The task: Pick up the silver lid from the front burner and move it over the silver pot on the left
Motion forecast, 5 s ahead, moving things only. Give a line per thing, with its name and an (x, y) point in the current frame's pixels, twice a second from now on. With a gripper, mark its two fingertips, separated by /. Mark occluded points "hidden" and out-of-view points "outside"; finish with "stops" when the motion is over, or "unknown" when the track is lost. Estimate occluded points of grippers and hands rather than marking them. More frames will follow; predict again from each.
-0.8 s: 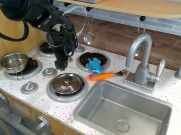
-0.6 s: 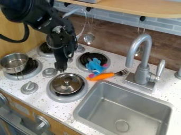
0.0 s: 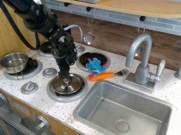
black robot gripper: (65, 80)/(65, 74) (65, 81)/(65, 75) (67, 81)/(65, 75) (70, 80)/(66, 75) (69, 83)/(65, 76) (66, 86)/(63, 79) (65, 88)/(62, 80) (65, 88)/(63, 80) (66, 84)/(63, 77) (66, 82)/(63, 76) (68, 84)/(64, 78)

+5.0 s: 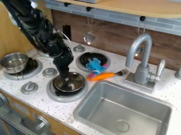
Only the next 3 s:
silver pot lid: (69, 82) (70, 81) (70, 80) (70, 80) (60, 70) (43, 58) (24, 51)
black robot gripper: (68, 84)/(64, 78) (68, 84)/(66, 78) (69, 84)/(67, 79) (70, 85)/(68, 80) (59, 74)/(58, 70) (43, 62)/(42, 58) (24, 56)/(24, 52)

